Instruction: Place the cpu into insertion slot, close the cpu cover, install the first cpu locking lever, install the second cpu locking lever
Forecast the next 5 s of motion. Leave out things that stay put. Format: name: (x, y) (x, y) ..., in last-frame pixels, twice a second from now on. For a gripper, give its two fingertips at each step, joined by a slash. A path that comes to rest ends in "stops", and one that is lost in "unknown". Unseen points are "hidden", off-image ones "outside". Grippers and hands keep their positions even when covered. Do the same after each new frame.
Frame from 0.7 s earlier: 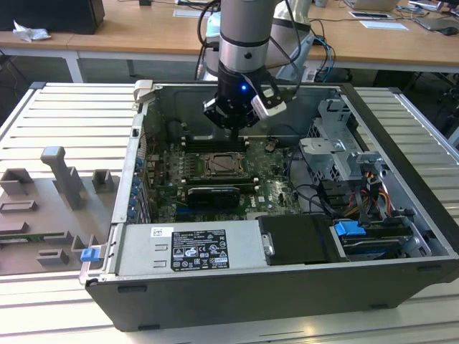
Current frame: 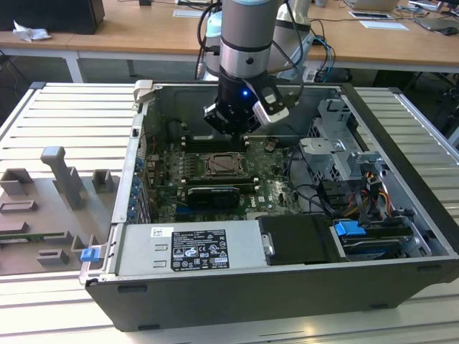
gripper: (234, 147)/(234, 147) (235, 151)/(234, 151) (235, 159)/(235, 159) (235, 161)/(234, 161) (235, 164)/(235, 164) (228, 168)/(228, 168) (223, 168)/(222, 168) (220, 171)/(219, 171) (215, 171)/(215, 171) (212, 172)/(212, 172) (212, 174)/(211, 174)

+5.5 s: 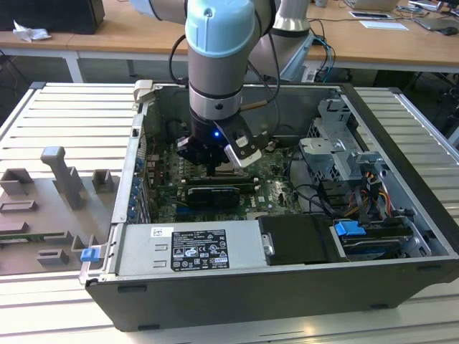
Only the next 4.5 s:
gripper: (211, 175)/(211, 175) (211, 175)/(211, 175) (210, 177)/(210, 177) (207, 177)/(207, 177) (207, 177)/(206, 177) (207, 178)/(206, 178) (204, 178)/(203, 178) stops

